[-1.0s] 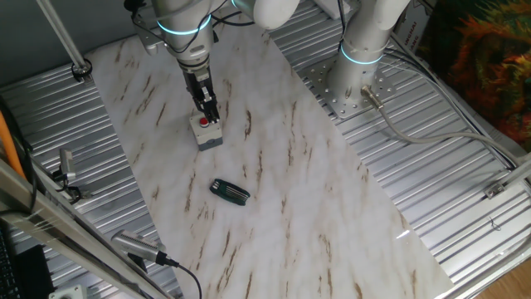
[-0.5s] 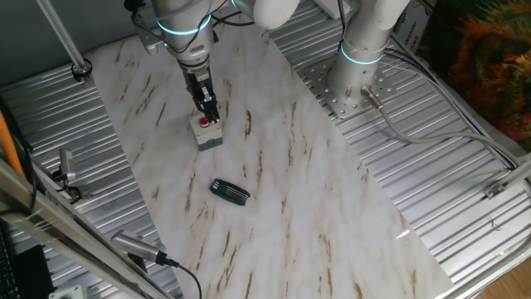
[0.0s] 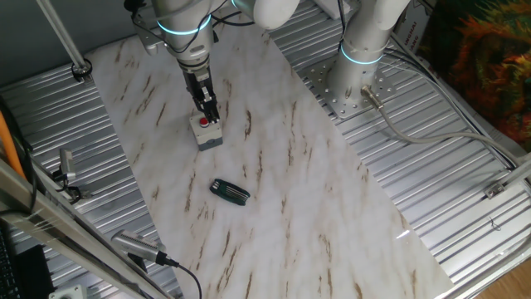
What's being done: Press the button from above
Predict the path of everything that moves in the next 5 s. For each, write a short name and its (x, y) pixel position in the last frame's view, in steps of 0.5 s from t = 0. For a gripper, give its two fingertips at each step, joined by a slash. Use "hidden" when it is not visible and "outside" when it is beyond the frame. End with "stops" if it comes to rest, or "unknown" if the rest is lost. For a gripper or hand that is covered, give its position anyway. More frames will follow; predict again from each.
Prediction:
gripper: (213, 123)/(197, 96) (212, 122)/(198, 97) (207, 115)/(200, 101) (203, 100)/(202, 98) (201, 103)/(201, 103) (200, 115)/(200, 115) (201, 117)/(201, 117) (201, 119)/(201, 119) (202, 119)/(202, 119) (204, 120)/(204, 120) (206, 120)/(206, 120)

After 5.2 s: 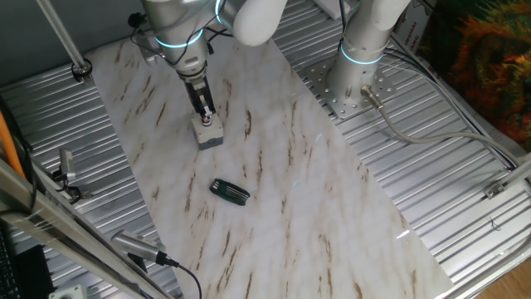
gripper: (207, 120)/(207, 120) (208, 120)/(208, 120) (208, 120)/(208, 120) (203, 118)/(203, 118) (203, 121)/(203, 121) (204, 122)/(204, 122) (204, 122)/(204, 122) (198, 114)/(198, 114) stops

